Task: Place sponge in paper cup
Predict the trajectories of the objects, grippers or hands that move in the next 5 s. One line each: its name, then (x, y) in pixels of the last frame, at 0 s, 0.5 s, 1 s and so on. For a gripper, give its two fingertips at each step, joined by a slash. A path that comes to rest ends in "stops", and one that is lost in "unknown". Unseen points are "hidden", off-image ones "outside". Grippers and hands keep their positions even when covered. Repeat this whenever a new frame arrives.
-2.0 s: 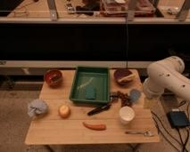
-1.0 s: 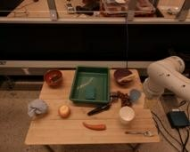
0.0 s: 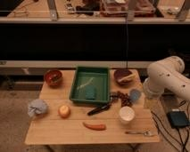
robot's right gripper: (145, 107)/(141, 90) (145, 107)/(141, 90) (144, 103)/(136, 86) (126, 91)/(113, 77) (116, 87)/(100, 77) (116, 84)/(99, 76) (112, 79)/(96, 80) (111, 79)/(96, 81) (105, 78)/(91, 80) (90, 80)/(75, 82) (92, 84)/(78, 85)

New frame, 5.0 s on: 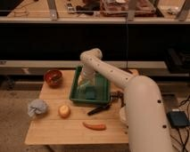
green sponge: (91, 92) (91, 92) (91, 92) (91, 92) (91, 92) (97, 89) (114, 90) (130, 92) (137, 92) (136, 95) (127, 102)
robot's right gripper: (92, 84)/(78, 85) (99, 86)/(85, 87) (97, 87)/(83, 89) (96, 89)/(82, 91) (90, 90)/(85, 91) (95, 83)/(94, 84) (110, 83)/(110, 83) (126, 88)/(125, 88) (135, 86)/(134, 86) (133, 89)/(132, 89) (121, 97)/(120, 98)

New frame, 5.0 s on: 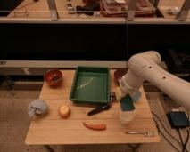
green sponge: (127, 102) (129, 109) (134, 112) (134, 112) (133, 111) (133, 110) (132, 111) (131, 112) (130, 113) stops
robot's right gripper: (121, 97)/(120, 98) (123, 105)/(122, 105) (128, 107)/(127, 107) (128, 107)/(127, 107) (128, 107)/(127, 107) (127, 106)/(126, 106) (127, 107)/(126, 107) (126, 108)/(125, 108) (125, 109)/(124, 109) (125, 110)/(123, 110) (126, 110)/(121, 110)

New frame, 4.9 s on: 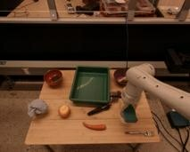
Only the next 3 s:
green sponge: (130, 114) (130, 114) (130, 114) (129, 114) (127, 114) (125, 115) (126, 115)
robot's right gripper: (126, 110)/(121, 110) (126, 110)/(121, 110) (126, 110)/(121, 110) (128, 110)/(119, 111) (134, 108)/(114, 111) stops

